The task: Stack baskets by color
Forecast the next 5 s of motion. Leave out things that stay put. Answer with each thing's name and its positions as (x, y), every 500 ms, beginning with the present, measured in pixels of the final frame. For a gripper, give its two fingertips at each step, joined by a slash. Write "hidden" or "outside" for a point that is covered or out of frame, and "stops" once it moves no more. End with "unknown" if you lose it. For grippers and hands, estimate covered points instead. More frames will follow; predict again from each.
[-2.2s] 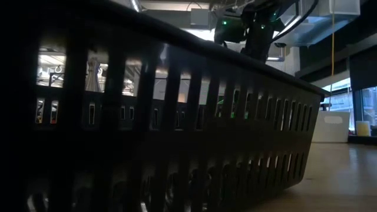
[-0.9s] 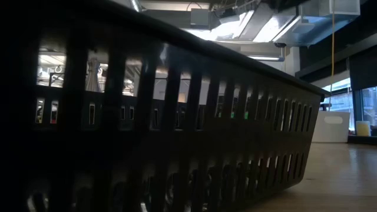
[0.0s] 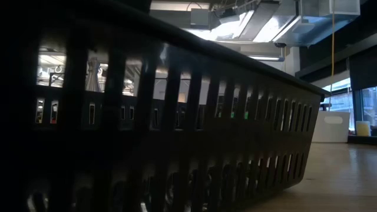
black slotted basket: (154, 111) (154, 111) (154, 111) (148, 112) (121, 120) (121, 120) (121, 120) (121, 120) (130, 114) (138, 111) (140, 111)
left gripper: (115, 50)/(106, 50) (140, 80)/(132, 77) (147, 81)/(138, 77) (156, 91)/(145, 90) (155, 122)/(145, 119) (137, 107)/(127, 104) (107, 100)/(99, 97) (108, 103)/(99, 99) (109, 97)/(100, 93) (109, 91)/(100, 88) (108, 91)/(100, 88)

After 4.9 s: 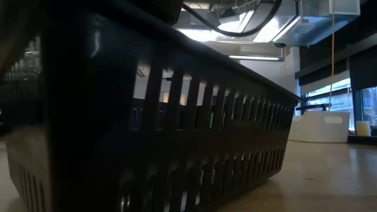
black slotted basket: (140, 111) (140, 111) (140, 111) (140, 111) (143, 112) (147, 116) (138, 113) (117, 100) (127, 93) (137, 87) (143, 87)
left gripper: (109, 91)/(100, 88) (106, 91)/(97, 88) (107, 88)/(97, 85) (118, 82)/(107, 78) (133, 101)/(121, 97) (136, 123)/(127, 120) (132, 119)/(124, 117) (124, 100)/(117, 99) (128, 95)/(122, 94) (132, 90)/(127, 89) (135, 91)/(131, 90)

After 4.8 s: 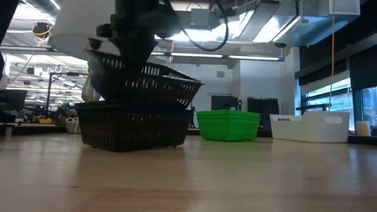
black slotted basket: (143, 82) (143, 95) (145, 101) (147, 101) (148, 102) (149, 105) (150, 117) (150, 117) (150, 117) (149, 117) (124, 115)
stack of black slotted baskets: (134, 126) (140, 126) (145, 125) (146, 125) (147, 126) (148, 126) (150, 126) (150, 126) (150, 126) (149, 126) (124, 125)
left gripper: (134, 87)/(130, 86) (135, 97)/(131, 96) (141, 83)/(136, 83) (146, 75)/(141, 74) (146, 88)/(142, 87) (157, 72)/(154, 72) (155, 80)/(151, 79) (158, 45)/(154, 44) outside outside outside
right gripper: outside outside outside outside outside outside outside outside outside (219, 105)/(223, 107) (203, 107)/(207, 109)

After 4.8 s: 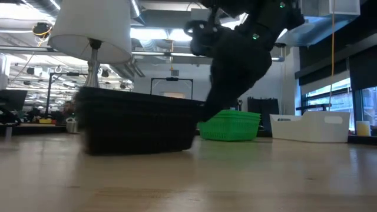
black slotted basket: (139, 115) (101, 114) (86, 114) stops
stack of black slotted baskets: (139, 125) (101, 124) (86, 124) stops
white plastic bin: hidden hidden hidden hidden hidden hidden hidden hidden hidden (336, 28) (316, 27)
right gripper: (199, 120)/(203, 122) (209, 86)/(213, 89) (275, 44)/(290, 39) (339, 27)/(360, 19) (348, 35)/(368, 28) outside outside outside outside outside outside

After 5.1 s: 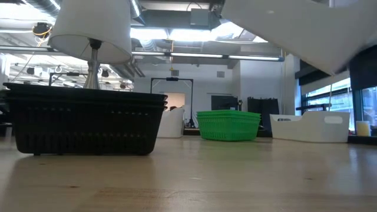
white plastic bin: (309, 26) (315, 12) (333, 6) (337, 5) (337, 5) (337, 5) (337, 5) (336, 5) (301, 8) (245, 19) (195, 39)
left gripper: outside (158, 24)/(155, 23) (164, 54)/(161, 54) (171, 76)/(168, 75) (167, 105)/(160, 105) (159, 118)/(154, 118) (159, 120)/(155, 120) (164, 106)/(159, 105) (160, 67)/(156, 66) (155, 34)/(151, 34) outside

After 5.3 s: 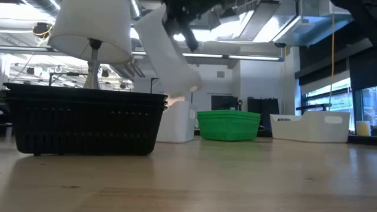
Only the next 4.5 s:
white plastic bin: (167, 54) (185, 62) (211, 64) (238, 64) (254, 68) (264, 73) (266, 70) (267, 66) (270, 68) (273, 79)
white plastic bin: (170, 123) (176, 123) (197, 124) (219, 125) (244, 126) (264, 127) (267, 127) (270, 127) (270, 127) (274, 127)
right gripper: (159, 47)/(163, 49) (169, 58)/(173, 59) (187, 61)/(191, 62) (204, 64)/(208, 65) (211, 72)/(215, 73) (215, 82)/(219, 82) (216, 77)/(220, 78) (217, 74)/(221, 75) (221, 78)/(225, 79) (226, 92)/(230, 92)

